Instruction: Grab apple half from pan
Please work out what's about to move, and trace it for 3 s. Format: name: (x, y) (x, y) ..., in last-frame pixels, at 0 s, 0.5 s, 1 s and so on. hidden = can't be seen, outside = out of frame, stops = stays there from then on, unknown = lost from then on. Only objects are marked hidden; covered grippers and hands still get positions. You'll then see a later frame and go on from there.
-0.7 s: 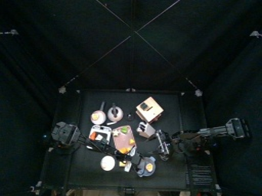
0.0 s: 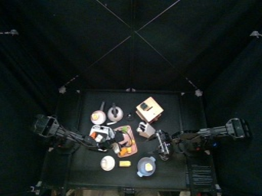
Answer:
robot's left gripper: (124, 140) (108, 124) (97, 118) stops

